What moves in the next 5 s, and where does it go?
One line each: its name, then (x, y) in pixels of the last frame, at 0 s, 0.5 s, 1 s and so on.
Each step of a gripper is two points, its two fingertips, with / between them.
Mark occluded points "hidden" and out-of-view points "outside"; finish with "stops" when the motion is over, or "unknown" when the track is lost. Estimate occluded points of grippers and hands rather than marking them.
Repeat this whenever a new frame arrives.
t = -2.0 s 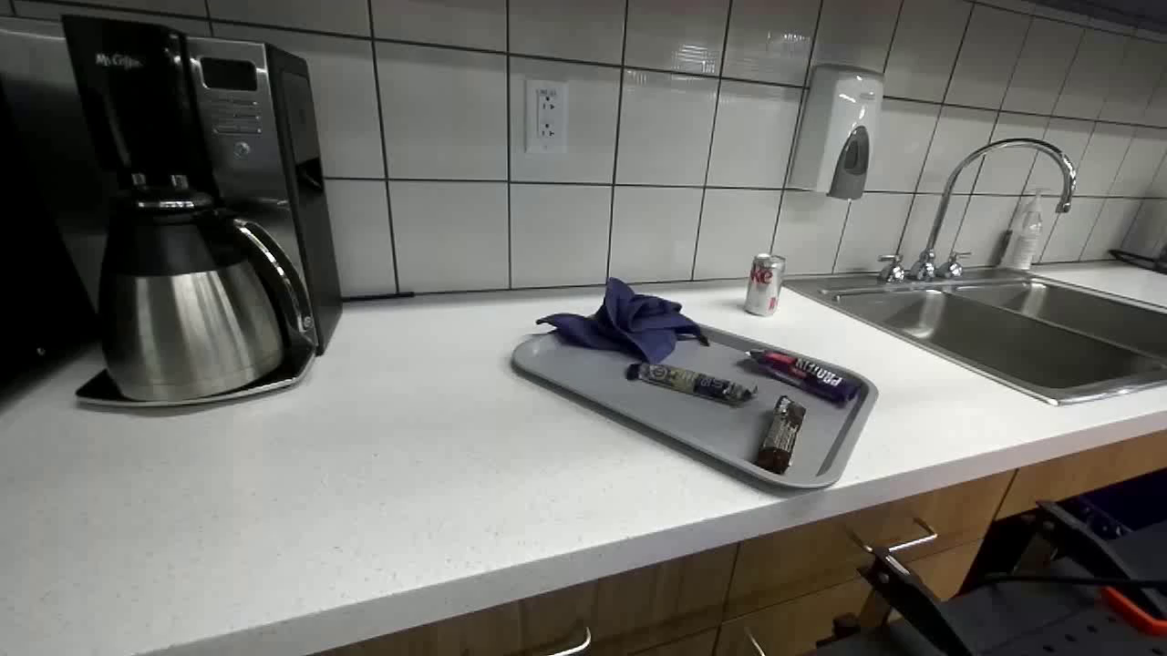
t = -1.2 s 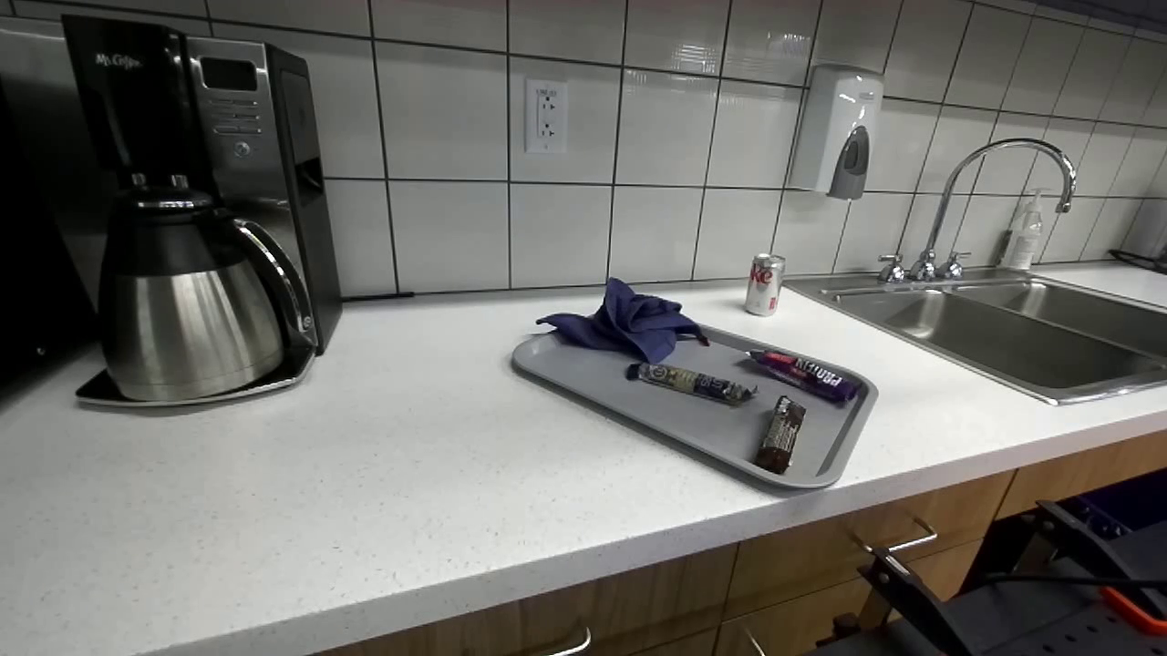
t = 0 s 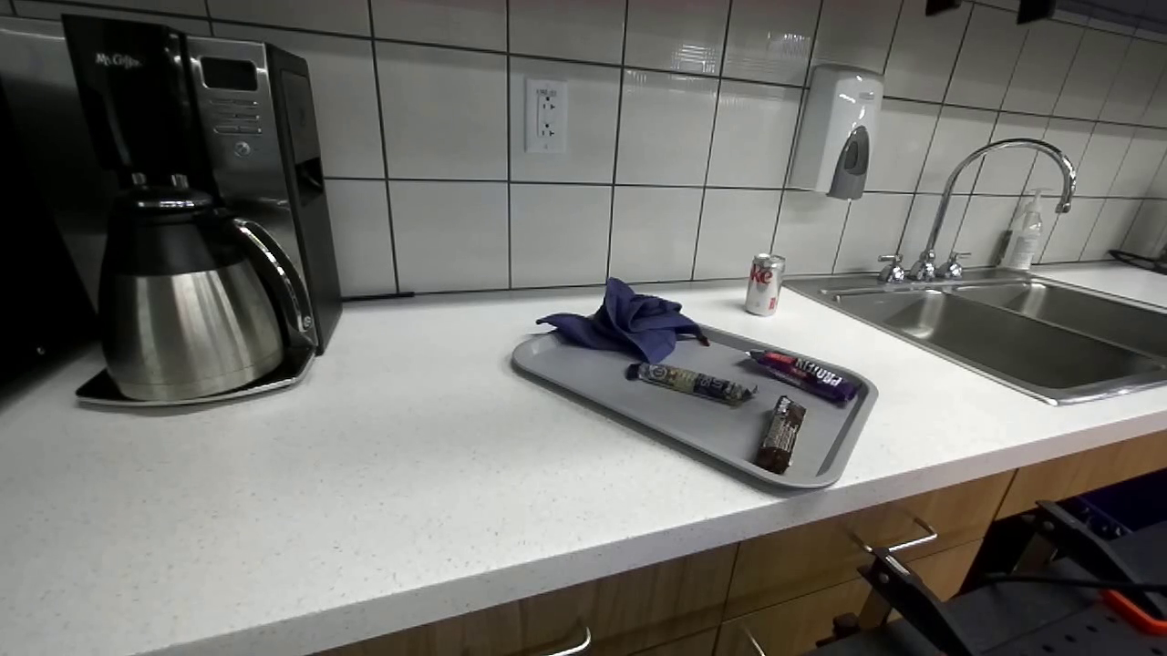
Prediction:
gripper: (1025, 22)/(947, 13) (966, 69)/(900, 60) (926, 127)/(872, 123) (900, 168)/(859, 165) (893, 176)/(863, 174) (893, 178)/(863, 176) (893, 179)/(863, 176) (892, 179)/(862, 177) (851, 189)/(822, 191) (819, 232)/(794, 242) (785, 272)/(770, 289)

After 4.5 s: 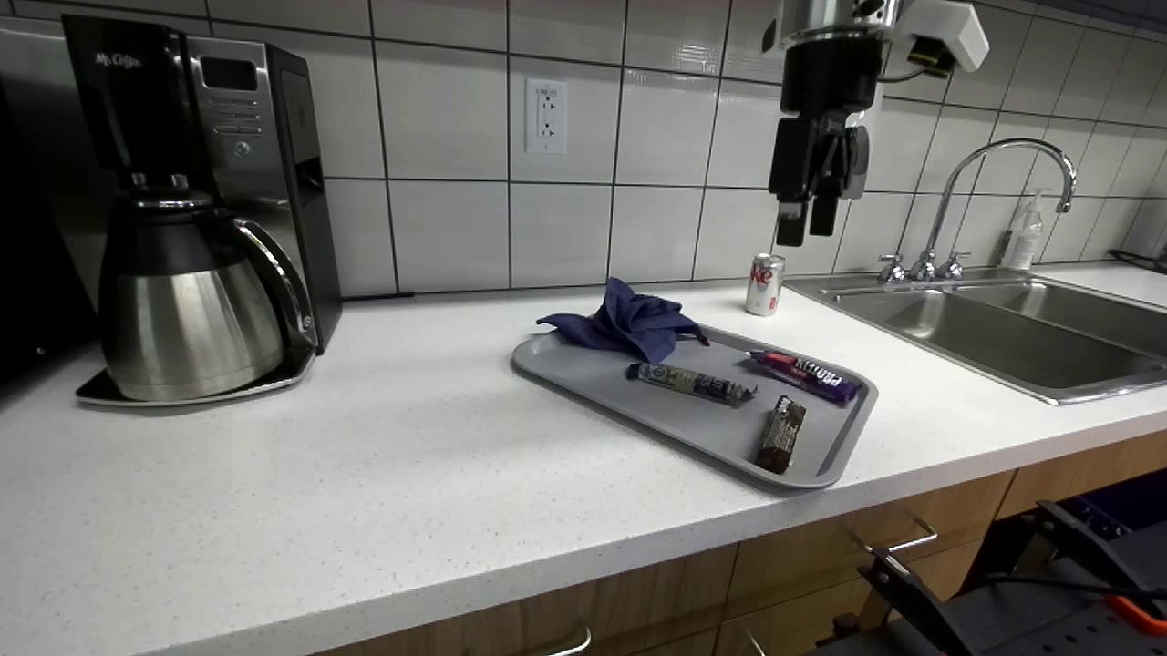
gripper: (816, 235)/(793, 246) (783, 274)/(769, 292) (759, 295)/(753, 315) (731, 313)/(727, 335) (716, 334)/(711, 357) (713, 349)/(704, 373) (709, 357)/(696, 382) (704, 365)/(689, 391) (703, 373)/(687, 399) (695, 380)/(687, 393) (692, 379)/(687, 388)

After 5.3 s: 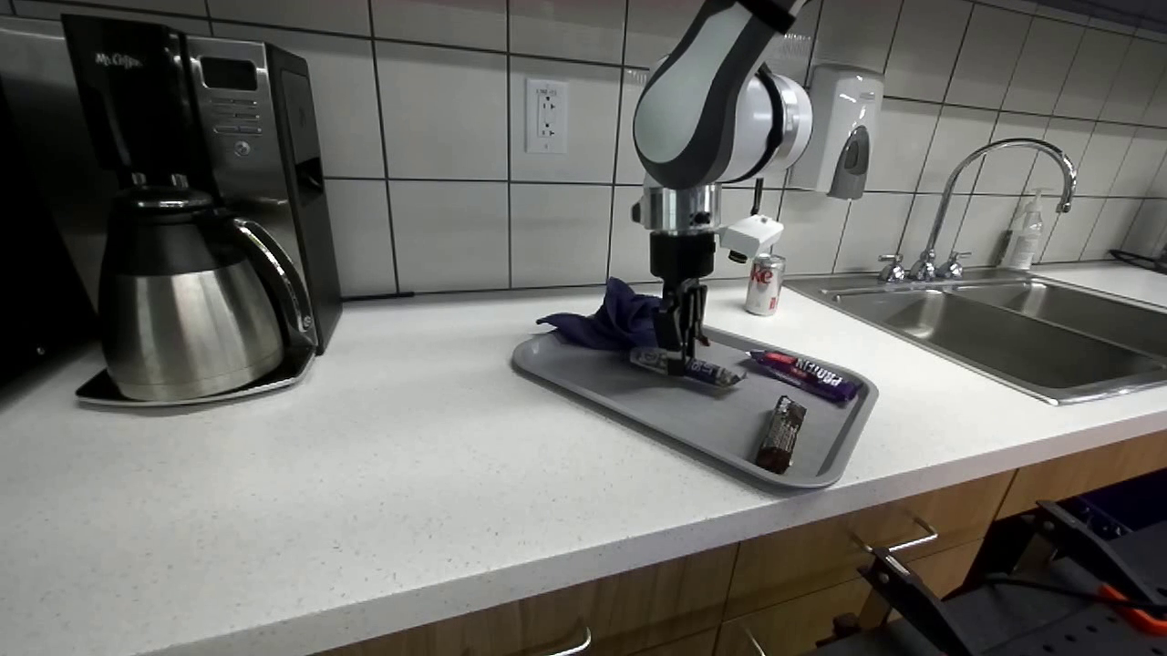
beige and blue snack bar: (686, 366) (670, 339) (647, 335) (615, 336) (571, 340) (542, 356) (521, 380) (515, 401) (513, 410) (511, 422) (511, 426)
gripper: (684, 366)/(678, 375) (669, 338)/(663, 347) (650, 329)/(643, 338) (618, 334)/(611, 344) (579, 340)/(569, 351) (549, 353)/(537, 365) (529, 378)/(515, 391) (525, 397)/(510, 411) (524, 406)/(509, 420) (523, 409)/(503, 427) (529, 387)/(486, 424)

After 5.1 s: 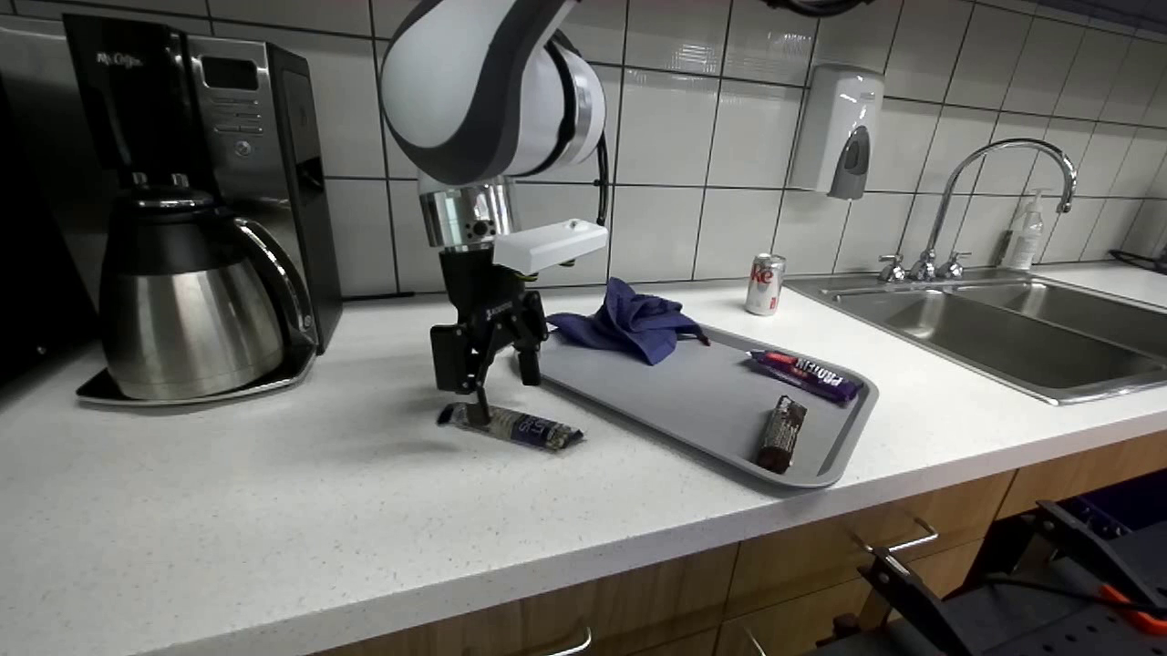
gripper: (528, 386)/(485, 422) (529, 361)/(484, 394) (551, 329)/(506, 359) (603, 315)/(561, 343) (665, 307)/(623, 331) (718, 309)/(676, 327) (761, 311)/(724, 326) (778, 313)/(751, 327) (787, 324)/(766, 340) (796, 331)/(777, 349) (808, 341)/(788, 360)

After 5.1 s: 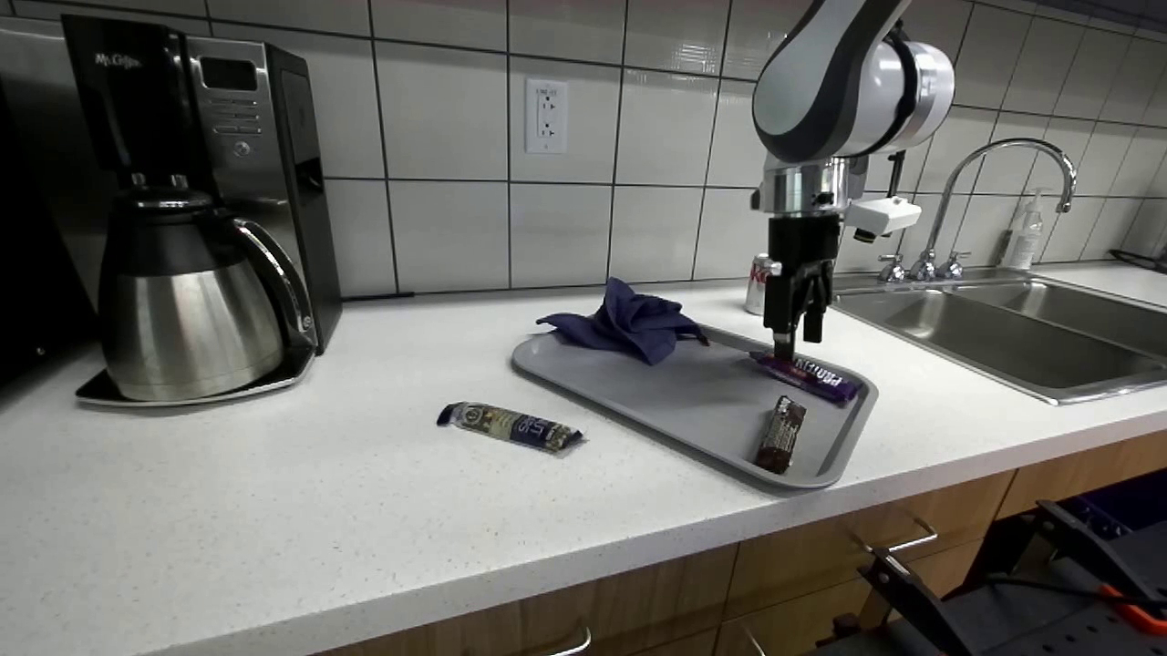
purple protein bar: (802, 375) (802, 375) (802, 375) (801, 375) (800, 375) (798, 370) (795, 348) (801, 335) (829, 331) (862, 332) (879, 344)
gripper: (809, 342)/(788, 362) (813, 351)/(785, 371) (810, 358)/(778, 376) (804, 366)/(775, 383) (793, 376)/(782, 382) (789, 372)/(782, 377) (782, 351)/(775, 355) (786, 336)/(779, 340) (818, 332)/(810, 335) (852, 331)/(843, 334) (870, 346)/(861, 349)

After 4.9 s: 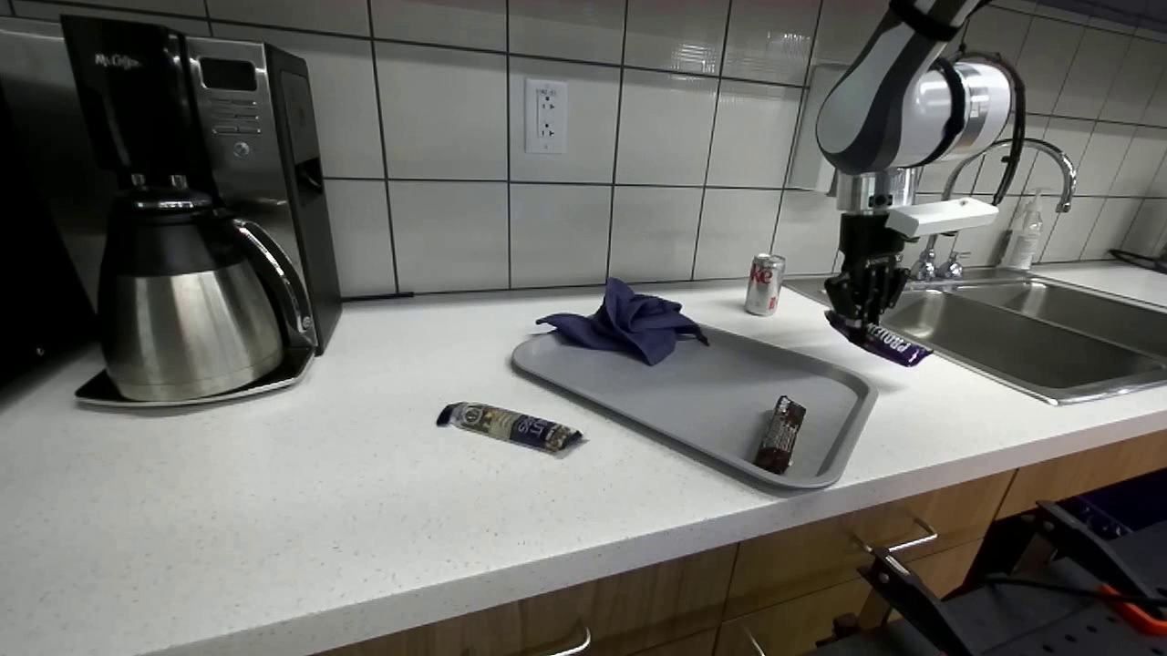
purple protein bar: (879, 339) (879, 358) stops
gripper: (868, 340)/(859, 343) (869, 358)/(860, 361) (866, 361)/(854, 365) (872, 341)/(838, 353) (869, 324)/(830, 337) (862, 311)/(819, 324) (839, 304)/(788, 316) (827, 303)/(767, 314) (836, 313)/(767, 323) (837, 334)/(763, 342) (821, 349)/(746, 357)

